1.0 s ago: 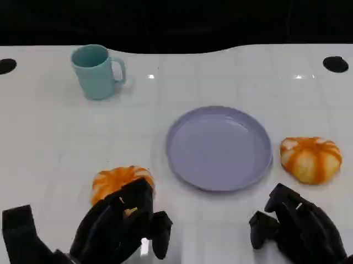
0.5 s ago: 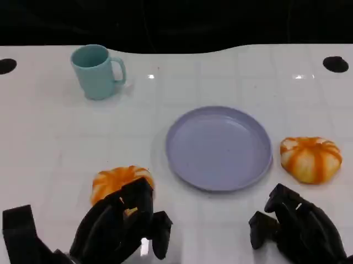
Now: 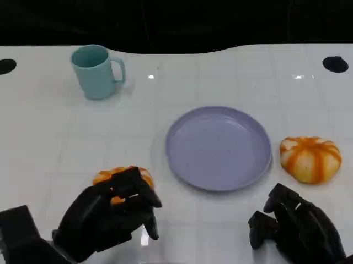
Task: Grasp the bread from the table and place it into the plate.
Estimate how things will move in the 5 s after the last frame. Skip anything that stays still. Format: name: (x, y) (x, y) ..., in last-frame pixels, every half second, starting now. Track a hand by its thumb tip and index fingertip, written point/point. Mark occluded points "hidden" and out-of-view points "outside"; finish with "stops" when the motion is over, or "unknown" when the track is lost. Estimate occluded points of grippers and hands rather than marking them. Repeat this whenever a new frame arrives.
orange-striped bread roll: (123, 194) (123, 194) (124, 193) (125, 192) (138, 164) (155, 129) (189, 106) (204, 125) (214, 144) (217, 152) (217, 152)
hand on the left: (155, 238)/(160, 206) (135, 233)/(156, 166) (133, 225)/(151, 167) (131, 218)/(146, 169) (141, 187)/(153, 147) (154, 151)/(162, 120) (182, 129)/(195, 102) (194, 147)/(212, 114) (199, 158)/(219, 113) (202, 173)/(217, 120) (185, 183)/(192, 155)

